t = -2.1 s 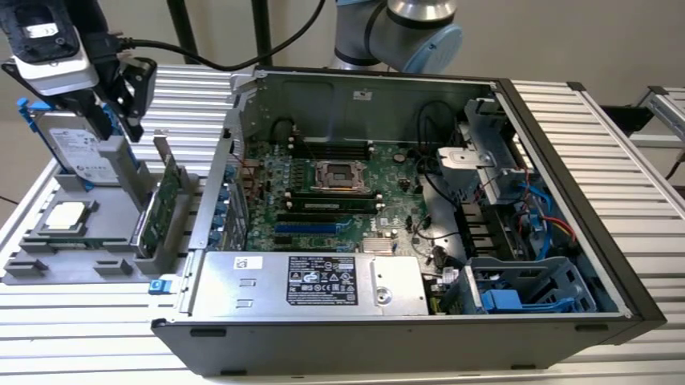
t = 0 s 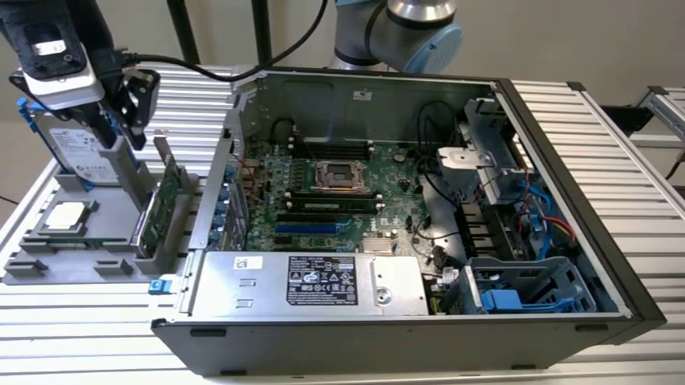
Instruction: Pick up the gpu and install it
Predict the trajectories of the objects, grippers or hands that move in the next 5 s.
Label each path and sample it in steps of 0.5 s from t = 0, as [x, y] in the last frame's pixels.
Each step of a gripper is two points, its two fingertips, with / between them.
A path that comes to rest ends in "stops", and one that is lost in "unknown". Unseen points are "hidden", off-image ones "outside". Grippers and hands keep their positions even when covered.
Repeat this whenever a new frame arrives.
gripper: [161, 141]/[87, 137] [161, 145]/[87, 141] [160, 149]/[86, 145] [159, 153]/[85, 149] [158, 158]/[84, 153] [158, 162]/[83, 157] [157, 166]/[83, 161] [157, 170]/[82, 165] [157, 174]/[83, 169] [158, 176]/[85, 172] [159, 179]/[86, 174]

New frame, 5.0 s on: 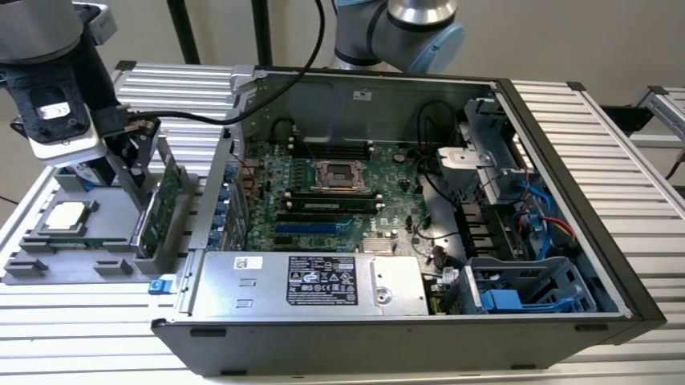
gripper: [159, 179]/[86, 174] [160, 181]/[87, 176] [160, 182]/[88, 177] [161, 182]/[88, 178] [162, 184]/[90, 180] [163, 187]/[92, 182] [164, 190]/[94, 185] [166, 192]/[95, 188] [167, 195]/[97, 190] [168, 197]/[99, 193] [169, 200]/[101, 196]

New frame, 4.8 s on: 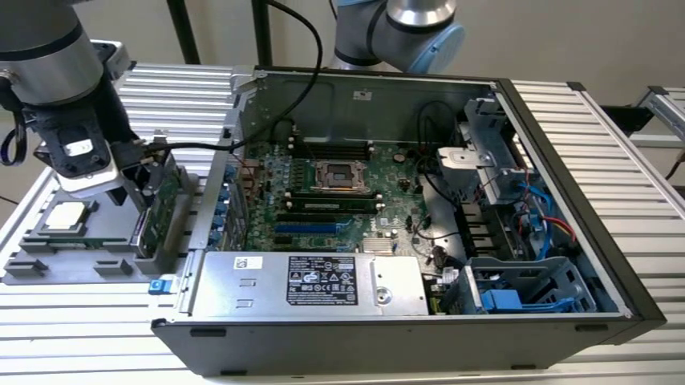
gripper: [169, 199]/[100, 195] [171, 201]/[103, 197] [173, 203]/[105, 199] [174, 206]/[108, 202] [176, 208]/[109, 205] [177, 211]/[111, 207] [178, 213]/[113, 209] stops

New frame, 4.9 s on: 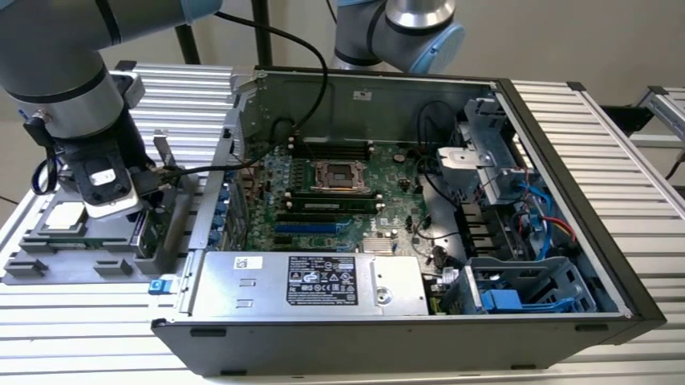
gripper: [179, 216]/[115, 212] [151, 220]/[151, 220] stops

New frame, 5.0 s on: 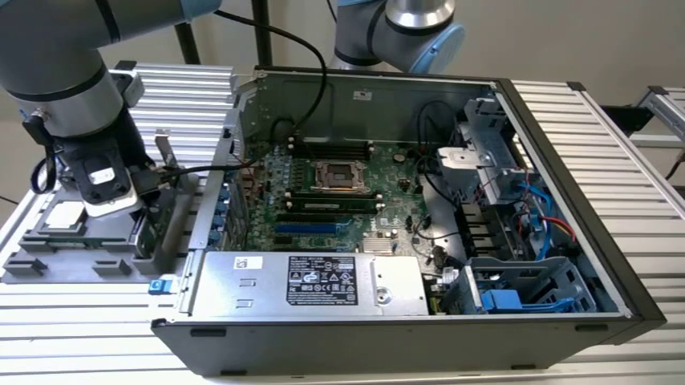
gripper: [150, 219]/[150, 219] [149, 216]/[149, 216] [148, 214]/[148, 214] [147, 213]/[147, 213] [147, 213]/[147, 213] [147, 212]/[147, 212] [146, 211]/[146, 211] [145, 209]/[145, 209] stops

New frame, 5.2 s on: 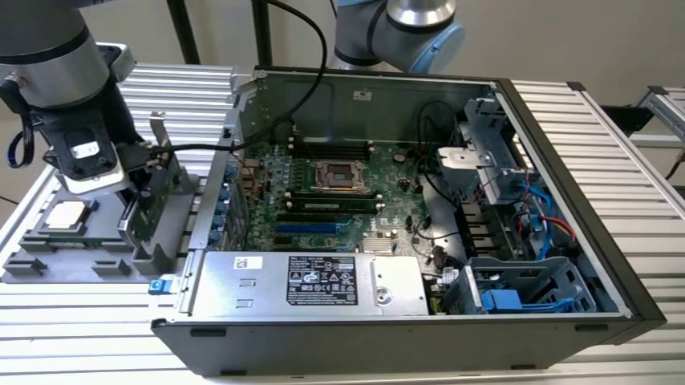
green graphics card: [150, 196] [148, 194] [148, 192] [146, 191] [145, 189] [144, 187] [143, 185] [141, 183] [140, 181] [138, 177] [136, 173]
gripper: [142, 204]/[142, 204] [141, 203]/[141, 203] [140, 201]/[140, 201] [139, 199]/[139, 199] [138, 197]/[138, 197] [137, 195]/[137, 195] [136, 194]/[136, 194] [135, 191]/[135, 191] [133, 188]/[133, 188] [131, 185]/[131, 185] [129, 182]/[129, 182]

